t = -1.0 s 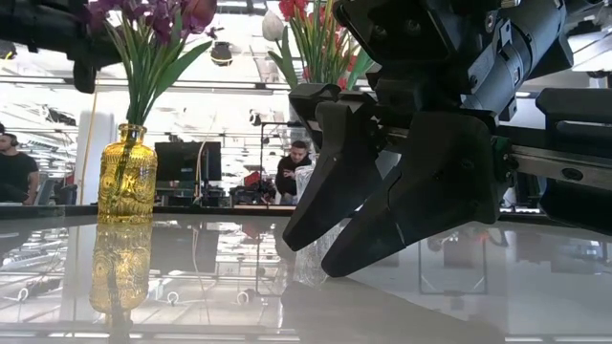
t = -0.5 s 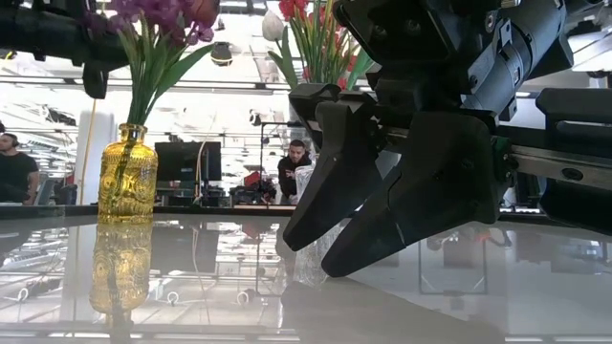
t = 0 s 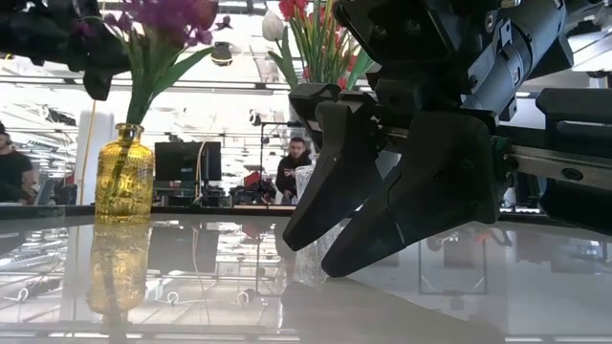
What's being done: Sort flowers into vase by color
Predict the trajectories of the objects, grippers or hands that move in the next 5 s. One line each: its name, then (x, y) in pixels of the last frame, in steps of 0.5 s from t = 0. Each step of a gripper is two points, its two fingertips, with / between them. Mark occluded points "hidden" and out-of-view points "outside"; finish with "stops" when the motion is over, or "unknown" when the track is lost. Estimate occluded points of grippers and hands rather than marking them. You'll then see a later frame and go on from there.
yellow glass vase: (124, 178) (116, 177) (111, 177) stops
bunch of purple flowers: (153, 59) (148, 60) (145, 61) stops
robot's left gripper: (154, 61)/(154, 61) (150, 77)/(150, 77) (148, 85)/(148, 85) (144, 77)/(144, 76) (120, 80)/(115, 59) (60, 90)/(55, 73) (94, 85)/(94, 85) (123, 100)/(123, 100) (132, 113)/(132, 113) (163, 120)/(163, 120) (161, 122)/(161, 122)

